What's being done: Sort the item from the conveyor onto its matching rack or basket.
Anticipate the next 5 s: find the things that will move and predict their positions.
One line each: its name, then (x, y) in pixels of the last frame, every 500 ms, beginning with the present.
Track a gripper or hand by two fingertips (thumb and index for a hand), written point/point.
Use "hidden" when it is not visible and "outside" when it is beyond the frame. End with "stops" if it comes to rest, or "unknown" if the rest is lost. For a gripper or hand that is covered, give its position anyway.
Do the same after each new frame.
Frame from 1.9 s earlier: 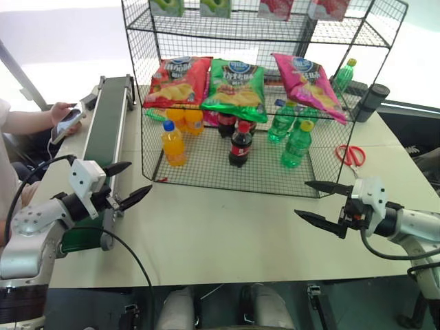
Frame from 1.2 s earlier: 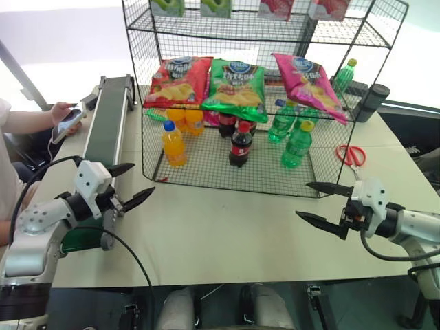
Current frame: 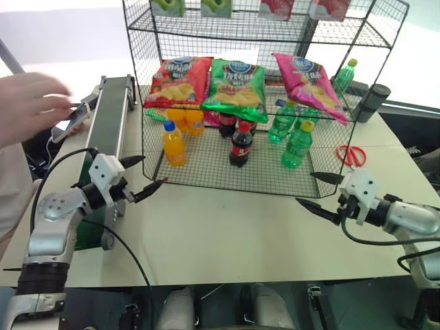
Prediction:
pink chip bag: (309, 87) (318, 89) (290, 101) (123, 76) (98, 62) (118, 81) (117, 96) (112, 112) (106, 130) (100, 150) (97, 172)
left gripper: (146, 157)/(165, 180) (146, 162)/(165, 186) (149, 161)/(167, 184) (150, 161)/(168, 184) (152, 161)/(169, 184) (151, 160)/(169, 184) (139, 163)/(158, 187) (95, 167)/(120, 193) (52, 176)/(83, 202) (62, 174)/(89, 199) (75, 175)/(93, 195)
right gripper: (309, 174)/(295, 198) (309, 178)/(294, 200) (309, 179)/(294, 200) (309, 177)/(293, 199) (309, 178)/(293, 200) (305, 178)/(290, 200) (297, 176)/(284, 200) (267, 177)/(257, 205) (240, 174)/(235, 205) stops
hand on the right: (73, 110)/(71, 93) (286, 86)/(291, 72) (281, 76)/(287, 68) (120, 44)/(112, 30) (84, 43)/(84, 33) (131, 90)/(135, 91) (99, 105)/(112, 92) (47, 154)/(58, 152) outside outside (33, 181)/(40, 189)

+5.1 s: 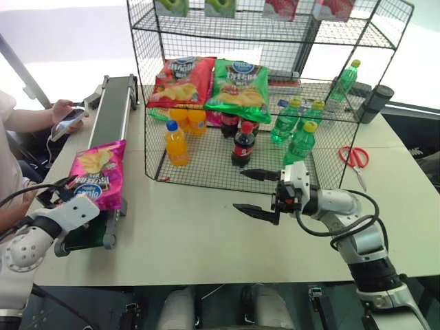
pink chip bag: (96, 176) (99, 183) (130, 198) (199, 196) (215, 196) (256, 173) (337, 94) (329, 90) (318, 87) (311, 77) (306, 77)
smartphone: (69, 123) (33, 112) (22, 115) (26, 113) (33, 115) (62, 120) (69, 123) (69, 124) (69, 123) (65, 125) (66, 125)
left gripper: (78, 175)/(93, 194) (92, 191)/(96, 194) (127, 199)/(131, 201) (185, 196)/(190, 200) (193, 194)/(197, 199) (184, 182)/(187, 200) (194, 160)/(206, 180) (205, 153)/(220, 176) (210, 144)/(229, 168) (212, 145)/(230, 169) (215, 148)/(234, 173)
right gripper: (240, 172)/(232, 204) (243, 173)/(236, 204) (249, 178)/(245, 208) (250, 201)/(252, 229) (245, 209)/(243, 230) (265, 191)/(266, 197) (337, 121)/(333, 127) (354, 92)/(350, 97) (338, 91)/(335, 97) (311, 79)/(304, 83) (313, 90)/(299, 101)
hand on the left: (74, 103)/(87, 114) (47, 99)/(48, 112) (24, 91)/(41, 112) (29, 90)/(46, 110) (37, 90)/(54, 110) (66, 101)/(80, 113) (75, 107)/(85, 118) (75, 106)/(85, 118) (76, 106)/(89, 117) (71, 108)/(84, 119) (71, 107)/(84, 119)
hand on the right: (33, 181)/(40, 189) (61, 144)/(64, 135) (86, 113)/(90, 110) (88, 110)/(93, 108) (78, 124)/(84, 121) (38, 179)/(48, 172) outside outside outside outside outside

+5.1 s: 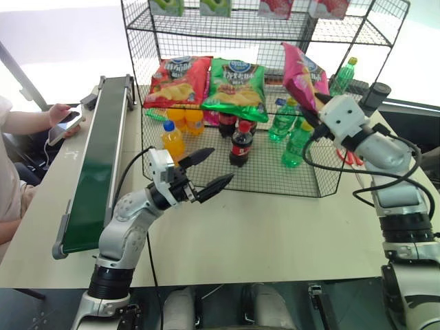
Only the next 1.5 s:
pink chip bag: (305, 78) (305, 82) (302, 85) (306, 87)
left gripper: (215, 148)/(234, 174) (214, 149)/(234, 174) (202, 152)/(222, 177) (165, 152)/(186, 175)
right gripper: (315, 93)/(300, 106) (317, 89)/(311, 101) (329, 91)/(308, 122) (313, 120)/(289, 155)

